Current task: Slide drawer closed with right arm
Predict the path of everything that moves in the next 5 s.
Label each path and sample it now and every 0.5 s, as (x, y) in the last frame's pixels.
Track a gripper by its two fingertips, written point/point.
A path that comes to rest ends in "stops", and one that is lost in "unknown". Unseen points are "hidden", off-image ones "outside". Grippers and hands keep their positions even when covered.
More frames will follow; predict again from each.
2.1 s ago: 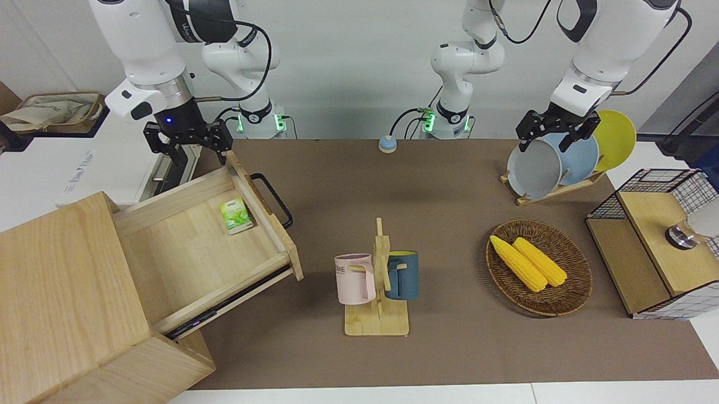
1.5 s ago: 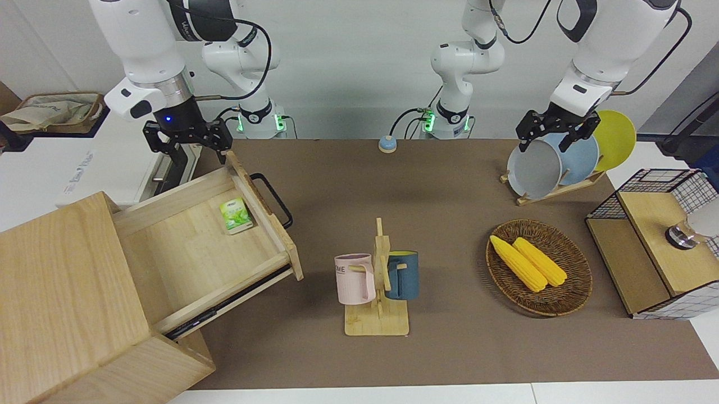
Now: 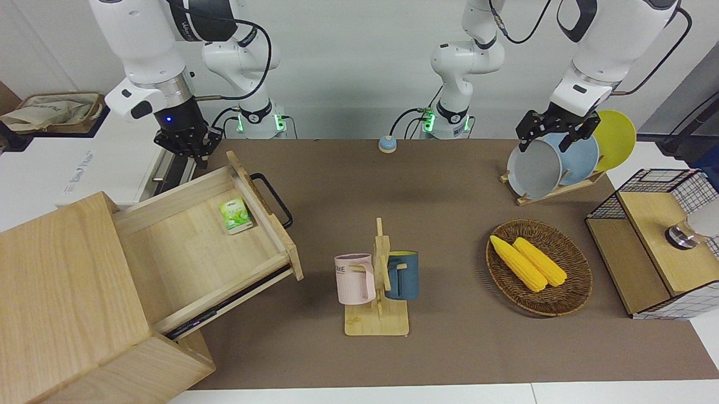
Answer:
wooden drawer with black handle: (203, 246) (203, 246) (203, 246) (203, 246) (203, 246) (203, 246) (203, 246) (203, 246) (203, 246) (197, 249) (187, 254)
small green box: (236, 215) (236, 215) (236, 215) (236, 215) (236, 215) (236, 215) (236, 215) (236, 215) (236, 215) (229, 219) (218, 224)
left gripper: (199, 164)/(204, 164) (199, 164)/(205, 164) (200, 160)/(206, 160) (223, 150)/(228, 150) (262, 134)/(266, 134) (301, 150)/(305, 150) (317, 173)/(320, 173) (313, 194)/(318, 193) (306, 206)/(311, 204) (293, 217)/(297, 214) (275, 228)/(279, 226)

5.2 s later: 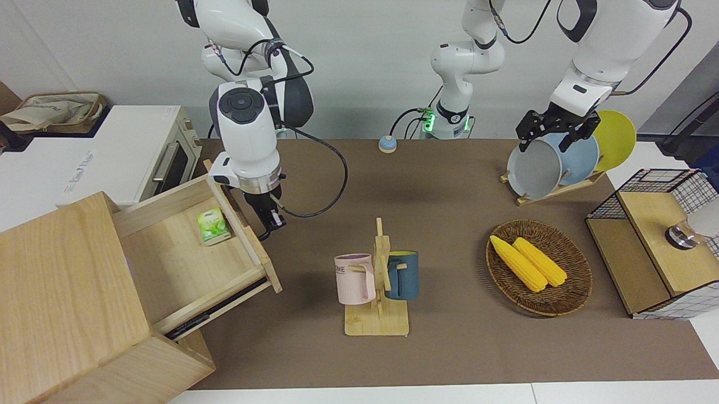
wooden drawer with black handle: (183, 256) (162, 267) (142, 277) (124, 287) (109, 295) (98, 300) stops
small green box: (213, 227) (191, 238) (169, 248) (151, 257) (134, 265) hidden hidden hidden hidden hidden hidden
left gripper: (267, 232)/(272, 230) (246, 244)/(250, 241) (225, 254)/(228, 251) (208, 259)/(212, 255) (191, 261)/(194, 258) (180, 263)/(184, 259) (182, 263)/(185, 259) (225, 247)/(229, 243) (234, 227)/(238, 224) (229, 192)/(234, 191) (209, 172)/(215, 172)

